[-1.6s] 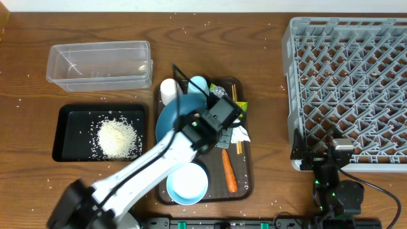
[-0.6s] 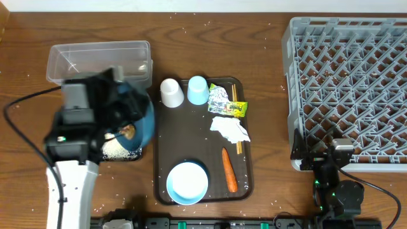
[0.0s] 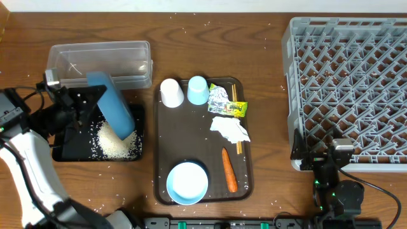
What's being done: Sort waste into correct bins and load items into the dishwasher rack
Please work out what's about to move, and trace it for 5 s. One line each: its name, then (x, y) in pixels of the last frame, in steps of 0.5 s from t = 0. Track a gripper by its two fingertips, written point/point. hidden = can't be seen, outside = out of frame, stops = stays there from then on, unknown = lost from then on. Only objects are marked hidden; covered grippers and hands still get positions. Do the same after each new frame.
dark blue plate: (111, 106) (119, 112) (126, 119) (141, 124) (161, 128) (179, 130) (186, 130) stops
robot's left gripper: (104, 88)/(104, 88) (84, 93)/(84, 92) (93, 98)/(93, 97) (169, 118)/(169, 118) (201, 122)/(201, 122) (206, 123)/(206, 123) (203, 127)/(216, 125) (226, 158)/(243, 158) (223, 175)/(239, 173) (221, 177)/(236, 174) (225, 176)/(232, 174)

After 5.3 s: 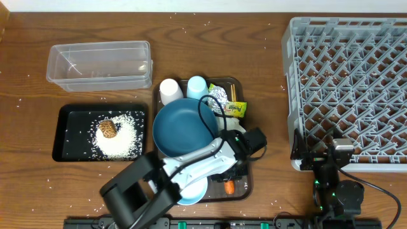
brown mushroom: (107, 128) (107, 128) hidden hidden hidden hidden (109, 117) stops
orange carrot: (228, 172) (209, 153) (126, 125) (108, 127) (101, 145) (98, 156) stops
robot's left gripper: (224, 177)/(230, 175) (207, 156)/(213, 154) (130, 127)/(134, 122) (109, 131)/(114, 125) (97, 142)/(110, 124) (115, 131)/(128, 114) (173, 114)/(200, 108) (182, 128)/(209, 128) (204, 137)/(232, 143) (210, 145)/(238, 150) (170, 149)/(200, 144)

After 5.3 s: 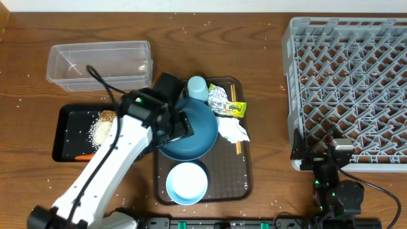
robot's left gripper: (158, 145)/(187, 132) (221, 138)/(250, 126) (234, 142)/(253, 123) (230, 145)/(248, 126) (231, 142)/(245, 129) (234, 138)/(239, 133) (238, 137)/(239, 137) (242, 127)/(245, 125) (229, 142)/(245, 130) (228, 144)/(243, 132) (232, 141)/(239, 135)

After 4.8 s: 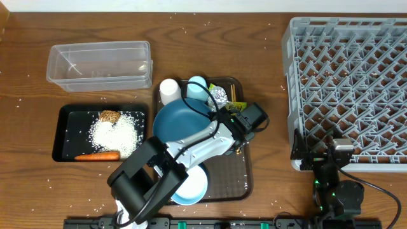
robot's left gripper: (230, 142)/(241, 134) (234, 140)/(237, 138) (238, 134)/(238, 134) (236, 122)/(237, 122) (179, 80)/(179, 79) (116, 64)/(116, 63) (105, 73)/(110, 52) (100, 94)/(113, 64) (116, 153)/(135, 122) (98, 168)/(113, 134) (111, 170)/(128, 137)

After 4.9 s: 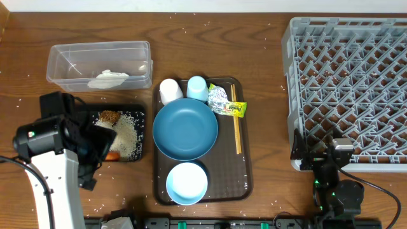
robot's left gripper: (98, 177)/(114, 143) (173, 146)/(196, 122) (243, 128)/(260, 100) (237, 114)/(248, 87) (235, 118)/(245, 92) (240, 120)/(248, 97) (239, 120)/(246, 101) (239, 118)/(245, 103) (238, 119)/(244, 105) (240, 117)/(243, 106) (241, 112)/(242, 110)

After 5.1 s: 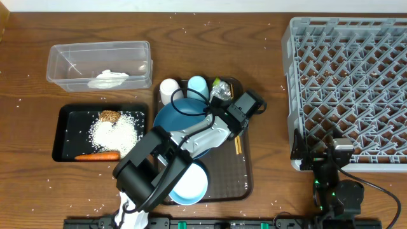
yellow-green foil wrapper: (227, 98) (235, 92) (203, 74) (145, 48) (120, 53) (121, 67) (128, 74) stops
robot's left gripper: (242, 112)/(242, 111) (251, 110)/(251, 109) (250, 92)/(251, 91) (170, 62)/(170, 62) (124, 61)/(124, 60) (115, 80)/(115, 57) (117, 85)/(121, 55) (67, 178)/(69, 139) (66, 195)/(66, 155) stops
robot's right gripper: (297, 130)/(331, 129) (297, 130)/(331, 129) (297, 130)/(331, 129) (297, 130)/(331, 129) (297, 130)/(331, 129) (297, 130)/(331, 129) (297, 130)/(331, 129) (297, 130)/(331, 129) (278, 138)/(288, 136) (289, 142)/(292, 128) (259, 92)/(285, 86)

